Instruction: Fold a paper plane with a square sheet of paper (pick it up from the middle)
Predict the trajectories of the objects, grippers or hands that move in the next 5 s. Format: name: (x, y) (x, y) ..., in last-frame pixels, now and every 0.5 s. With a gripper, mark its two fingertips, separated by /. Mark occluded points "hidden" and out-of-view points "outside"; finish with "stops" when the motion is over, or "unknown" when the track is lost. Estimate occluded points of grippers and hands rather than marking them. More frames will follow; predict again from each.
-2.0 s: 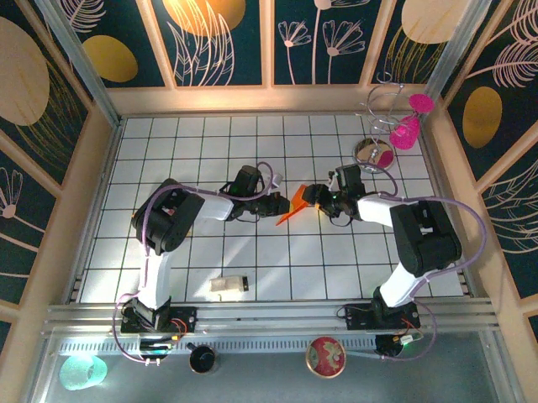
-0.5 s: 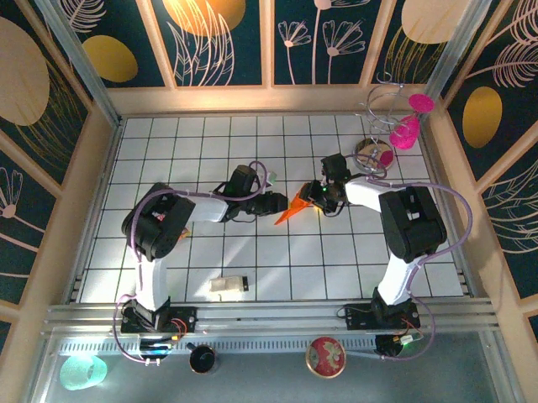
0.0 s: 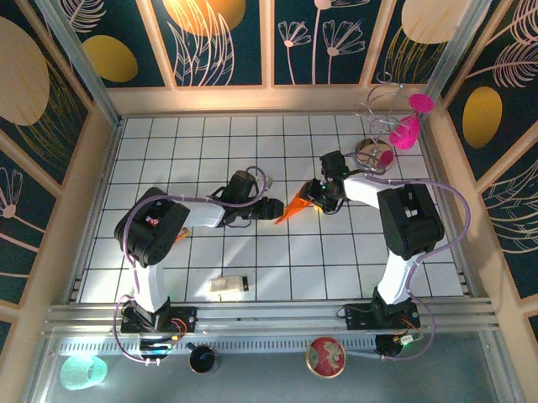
robot's left gripper: (275, 210)/(284, 210) (282, 210)/(291, 212) (282, 211)/(289, 213) (282, 211)/(286, 212) (282, 211)/(285, 212) (282, 211)/(284, 212) (282, 211)/(284, 211) (282, 211)/(284, 211) (282, 211)/(284, 211) (280, 209)/(284, 210) (286, 199)/(288, 199)
robot's right gripper: (302, 199)/(314, 205) (302, 199)/(314, 205) (302, 199)/(314, 206) (303, 200)/(314, 206) (303, 201)/(314, 206) (302, 198)/(314, 204) (298, 188)/(304, 192) (294, 197)/(296, 198) stops

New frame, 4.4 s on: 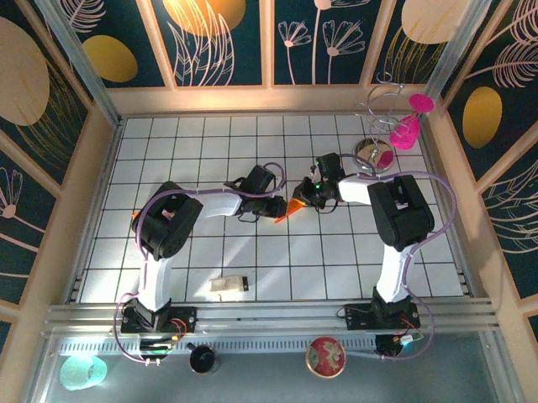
robot's left gripper: (281, 210)/(284, 211) (283, 198)/(285, 198) (295, 206)/(295, 206) (293, 211)/(293, 211) (292, 212)/(292, 212) (290, 213)/(290, 213) (279, 222)/(279, 222) (278, 210)/(278, 210) stops

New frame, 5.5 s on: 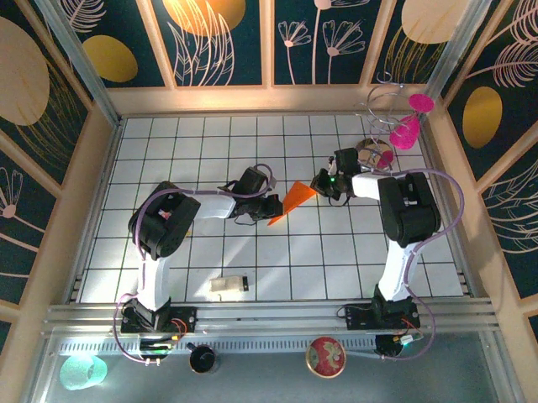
orange paper plane: (293, 199) (293, 199) (293, 200) (293, 200) (292, 200) (291, 201) (287, 199) (272, 195) (263, 195) (271, 201) (271, 201)
robot's left gripper: (281, 213)/(281, 213) (281, 213)/(281, 213) (263, 185)/(274, 182) (231, 189)/(254, 182) (227, 193)/(251, 186) (228, 196)/(252, 189) (228, 196)/(252, 189) (213, 200)/(231, 185) (222, 199)/(233, 187) (244, 204)/(252, 197) (252, 201)/(261, 194)
robot's right gripper: (312, 186)/(312, 186) (321, 176)/(323, 177) (305, 181)/(315, 186) (284, 187)/(300, 197) (292, 197)/(305, 205) (296, 202)/(303, 206) (300, 205)/(300, 205) (272, 183)/(272, 183) (271, 197)/(272, 197) (278, 199)/(278, 199) (278, 199)/(278, 200)

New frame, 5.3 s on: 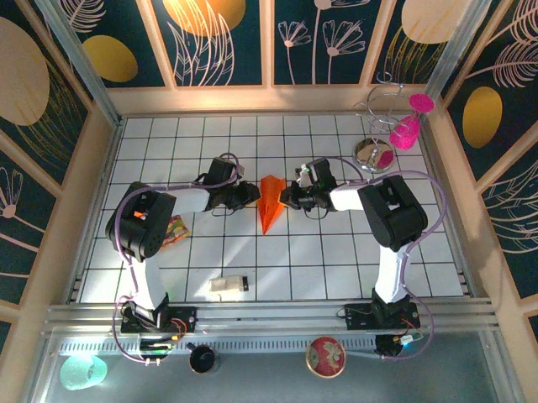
robot's left gripper: (255, 199)/(259, 196) (255, 200)/(256, 200) (252, 199)/(252, 199) (250, 202)/(250, 202) (247, 198)/(252, 195) (256, 200)/(263, 197) (258, 210)/(267, 207) (266, 209)/(275, 205) (263, 211)/(274, 208) stops

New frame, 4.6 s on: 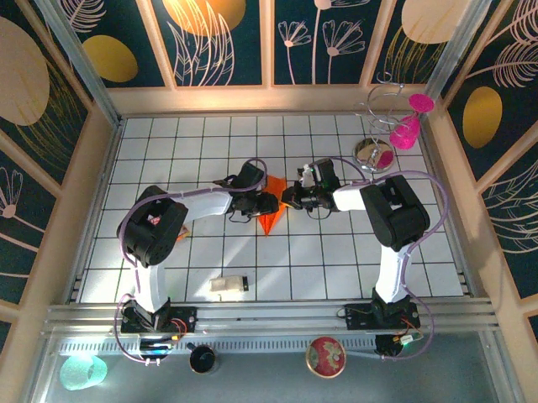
orange paper plane: (269, 201) (268, 201) (261, 186) (255, 171) (251, 162) stops
robot's left gripper: (263, 211)/(274, 208) (265, 210)/(270, 210) (264, 187)/(266, 187) (247, 168)/(249, 168) (245, 170)/(251, 170) (242, 171)/(252, 171) (242, 169)/(254, 167) (220, 139)/(242, 132) (153, 181)/(182, 167) (128, 190)/(157, 175) (136, 187)/(166, 179)
robot's right gripper: (279, 199)/(280, 200) (277, 198)/(280, 200) (295, 173)/(305, 180) (302, 177)/(312, 184) (302, 179)/(313, 186) (302, 180)/(313, 187) (302, 180)/(313, 187) (327, 154)/(344, 162) (385, 165)/(413, 183) (390, 181)/(417, 196) (377, 180)/(404, 189)

